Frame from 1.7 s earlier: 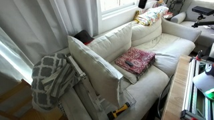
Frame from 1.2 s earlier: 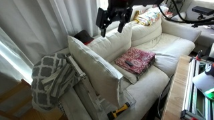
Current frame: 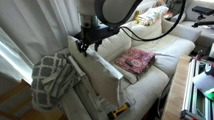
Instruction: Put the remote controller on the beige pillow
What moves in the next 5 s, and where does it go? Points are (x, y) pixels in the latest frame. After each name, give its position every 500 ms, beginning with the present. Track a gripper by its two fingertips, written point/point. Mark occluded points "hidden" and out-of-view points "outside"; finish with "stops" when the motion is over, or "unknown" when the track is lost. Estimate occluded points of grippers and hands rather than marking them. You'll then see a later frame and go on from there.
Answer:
beige pillow: (96, 71) (101, 71) (105, 71) (106, 71) (107, 71) (110, 71) (111, 73) (108, 76) (110, 77) (113, 78) (113, 78)
gripper: (96, 50)/(86, 55) (100, 53)/(97, 55) (106, 54)/(105, 55) (107, 52)/(104, 55) (112, 51)/(104, 59) (117, 55)/(108, 63) (120, 58)/(112, 66) (118, 62)/(110, 69) (122, 61)/(115, 69) (123, 58)/(115, 66) (123, 54)/(115, 63)

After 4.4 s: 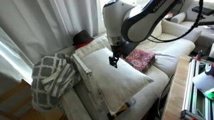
gripper: (124, 59)/(116, 67) (122, 54)/(115, 63) (123, 54)/(115, 62) (131, 48)/(125, 54) (136, 54)/(129, 57) (136, 56)/(130, 59) (136, 56)/(129, 60) (135, 58)/(131, 62) (133, 61)/(129, 65) (131, 60)/(127, 64) (129, 62)/(127, 64)

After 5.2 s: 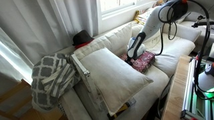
dark remote controller: (129, 63) (128, 61) (128, 58) (124, 54) (120, 49) (113, 50) (113, 57) (112, 60) (110, 61) stops
gripper: (129, 62)/(127, 64) (128, 60)/(126, 62) (128, 58)/(126, 60) (125, 55)/(123, 57) (119, 48)/(119, 51) (111, 50)/(112, 54) (110, 59)/(113, 61) (108, 61)/(111, 64) (105, 57)/(110, 63) (109, 47)/(111, 52) (113, 36)/(113, 38)

